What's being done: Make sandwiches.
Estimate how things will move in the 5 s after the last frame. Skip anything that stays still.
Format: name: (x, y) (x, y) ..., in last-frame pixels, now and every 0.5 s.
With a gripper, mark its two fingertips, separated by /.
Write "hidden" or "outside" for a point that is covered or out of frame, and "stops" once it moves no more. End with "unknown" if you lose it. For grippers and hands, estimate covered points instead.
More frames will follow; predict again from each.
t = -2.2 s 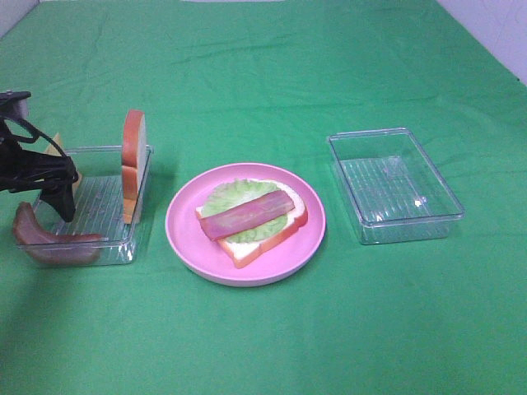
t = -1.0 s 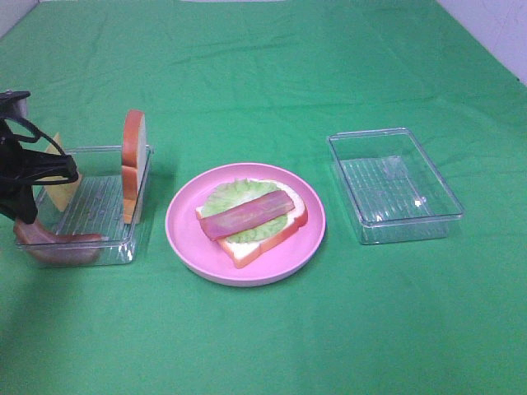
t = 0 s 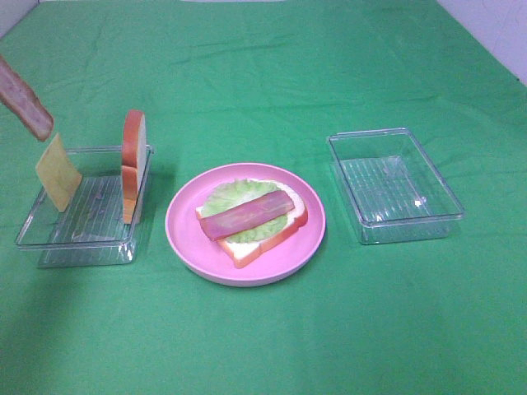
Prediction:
bacon strip: (18, 97) (117, 35) (259, 103) (307, 187) (271, 214) (261, 218) stops
black robot gripper: outside outside (306, 104)/(315, 103) (292, 162)/(300, 163) (240, 189)/(247, 190) (202, 182)/(245, 196) (183, 147)/(252, 169) (184, 108)/(257, 128) outside outside (0, 116)/(44, 122)

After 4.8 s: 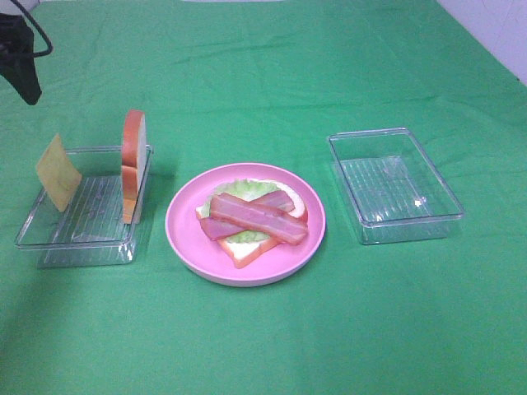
yellow cheese slice: (58, 173) (58, 173) (58, 173) (58, 173) (57, 167) (48, 103) (78, 34) (182, 38) (279, 85) (274, 157) (266, 209)
black robot gripper: (0, 97)/(33, 105) (0, 143)/(62, 148) (14, 153)/(59, 156) (30, 160)/(54, 162) (41, 160)/(49, 162) (30, 96)/(37, 98) (62, 25)/(69, 27) (168, 30)/(175, 31) (266, 80)/(273, 81) (259, 151)/(266, 153) (244, 198)/(253, 201)

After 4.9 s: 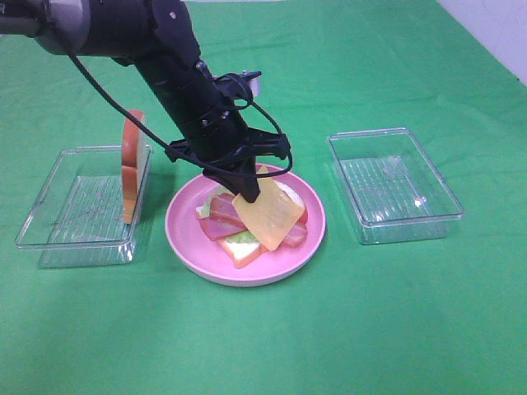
yellow cheese slice: (267, 209) (260, 211) (254, 214) stops
white bread slice: (133, 165) (133, 165) (133, 165) (133, 165) (133, 165) (133, 165) (133, 165) (133, 165) (133, 165) (127, 166) (121, 166)
black robot gripper: (246, 200)/(253, 202) (227, 184)/(258, 189) (209, 167)/(263, 176) (171, 86)/(247, 98) (118, 51)/(202, 55) (80, 101)/(166, 84) (81, 134)/(165, 116) (91, 151)/(171, 134) (104, 153)/(159, 142) (113, 151)/(138, 149) (102, 138)/(126, 139)

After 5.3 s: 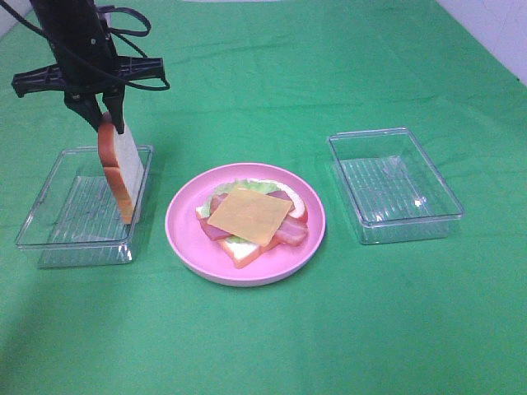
white bread slice: (121, 166) (114, 121) (107, 75) (229, 98) (249, 167) (248, 185) (247, 200) (245, 204) stops
black robot gripper: (100, 132)/(122, 134) (86, 84)/(110, 85) (72, 35)/(98, 35) (185, 61)/(209, 57) (210, 132)/(232, 128) (202, 159)/(242, 140) (178, 160)/(235, 134) (90, 77)/(165, 71) (0, 0)/(82, 12) outside outside

